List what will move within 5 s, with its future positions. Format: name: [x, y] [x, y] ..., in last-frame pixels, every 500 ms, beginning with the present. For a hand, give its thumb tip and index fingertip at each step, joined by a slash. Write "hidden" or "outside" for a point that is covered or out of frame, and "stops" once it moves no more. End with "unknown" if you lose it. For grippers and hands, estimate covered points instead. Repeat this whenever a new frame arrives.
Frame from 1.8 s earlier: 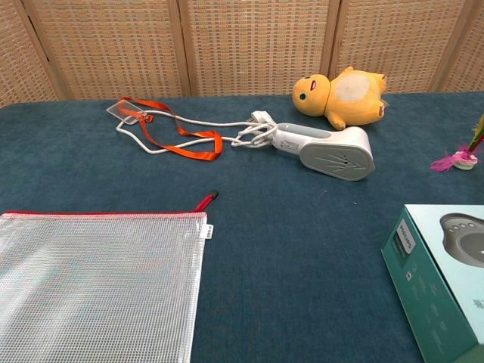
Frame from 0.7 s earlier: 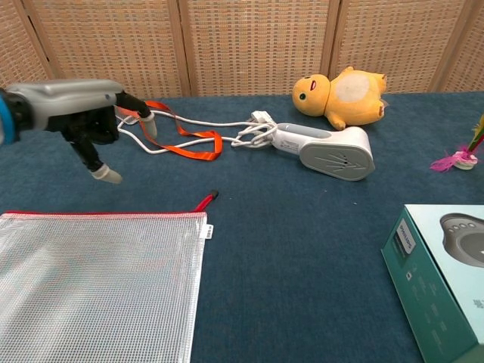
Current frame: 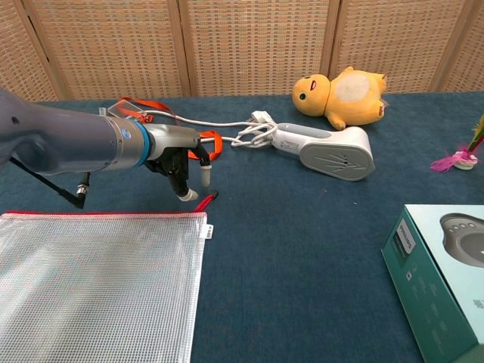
translucent mesh pouch with red zipper: [79, 291] [79, 291] [79, 291] [79, 291] [80, 292] [79, 293] [92, 284] [118, 266] [149, 242] [170, 225] [181, 218]
left robot hand: [195, 196]/[206, 185] [198, 206]/[207, 196] [196, 204]/[204, 195] [199, 208]/[205, 199] [213, 208]/[218, 201] [213, 212]/[215, 205] [215, 190]/[217, 184] [219, 156]/[221, 149] [227, 117]/[229, 110] [236, 98]/[237, 90] [244, 87]/[245, 79]
right robot hand: outside outside outside outside outside outside outside outside outside [402, 161]/[364, 125] [347, 144]/[331, 122]

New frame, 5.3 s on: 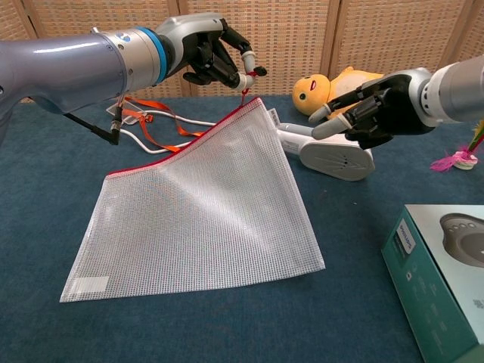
translucent mesh pouch with red zipper: [188, 213] [192, 210] [198, 208] [206, 203] [210, 202] [216, 191] [227, 179] [237, 162] [256, 137] [273, 118] [282, 109]
left robot hand: [249, 81]/[250, 73] [254, 75]/[254, 68] [259, 72]/[259, 63] [259, 69]/[258, 60] [258, 69]/[257, 61] [242, 77]/[241, 68] [220, 86]/[220, 78] [195, 85]/[196, 77] [165, 77]/[166, 69] [142, 70]/[143, 62] [128, 63]/[128, 55]
right robot hand: [315, 134]/[311, 119] [285, 129]/[288, 117] [265, 119]/[273, 109] [270, 110]/[275, 104] [273, 106]/[277, 102] [277, 91]/[281, 86] [285, 75]/[289, 70] [301, 58]/[305, 53] [330, 36]/[334, 31] [358, 21]/[362, 16] [376, 18]/[380, 13]

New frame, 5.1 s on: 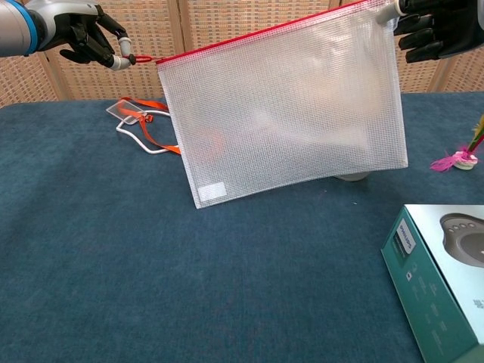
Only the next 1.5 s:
translucent mesh pouch with red zipper: [284, 108] [276, 125] [262, 153] [260, 154]
left robot hand: [126, 62]/[126, 54] [123, 75]/[126, 46] [89, 84]/[96, 38] [42, 73]/[46, 44]
right robot hand: [378, 17]/[382, 12] [378, 26]/[386, 13] [407, 50]/[421, 28] [455, 67]/[463, 51]

